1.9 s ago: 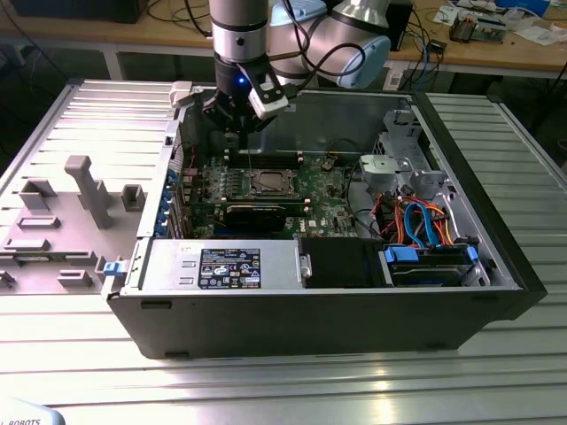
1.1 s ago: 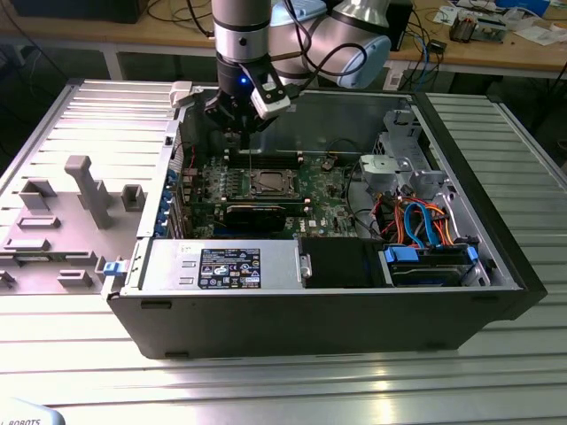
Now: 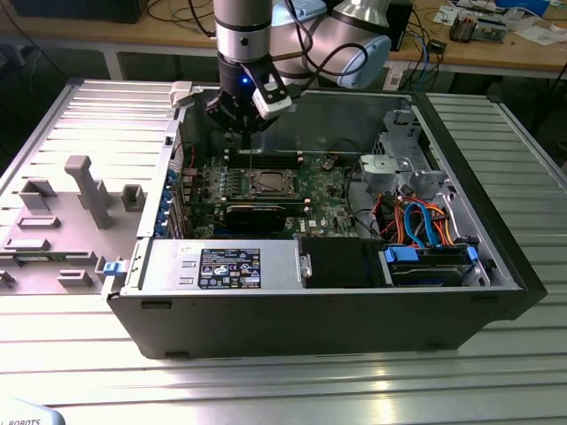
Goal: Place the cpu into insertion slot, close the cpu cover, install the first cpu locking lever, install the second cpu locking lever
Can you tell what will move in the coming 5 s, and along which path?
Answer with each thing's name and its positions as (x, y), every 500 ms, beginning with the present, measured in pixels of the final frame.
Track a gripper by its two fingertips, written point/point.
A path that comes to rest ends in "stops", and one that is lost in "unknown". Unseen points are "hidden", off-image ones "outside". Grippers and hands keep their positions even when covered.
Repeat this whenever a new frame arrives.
thin metal CPU locking lever: (251, 155) (260, 158) (268, 160) stops

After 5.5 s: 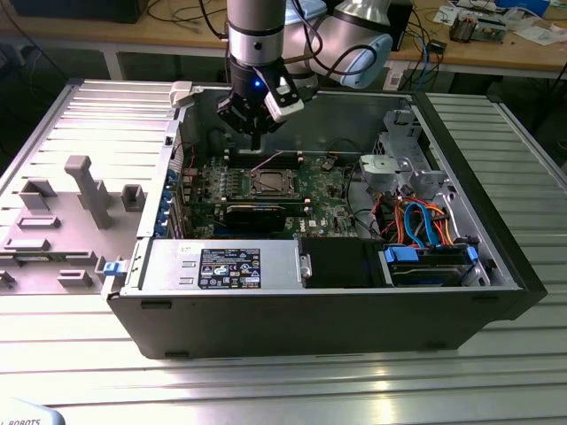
gripper: (256, 148)/(256, 148) (257, 150)/(257, 150) (260, 152)/(260, 152) (262, 154)/(261, 154) (264, 158)/(263, 158) (265, 159)/(265, 159) (267, 158)/(267, 158) (268, 158)/(268, 158) (270, 158)/(269, 158) (272, 159)/(272, 159) (275, 160)/(275, 160)

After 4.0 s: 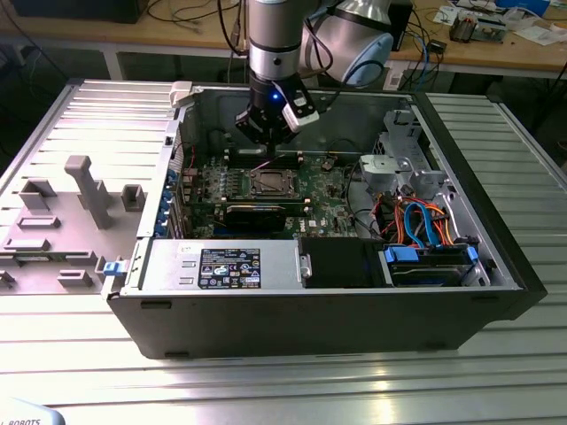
gripper: (270, 158)/(269, 158) (272, 159)/(272, 159) (275, 160)/(275, 160) (277, 161)/(277, 161) (279, 162)/(279, 162) (279, 162)/(279, 162) (279, 163)/(279, 163) stops

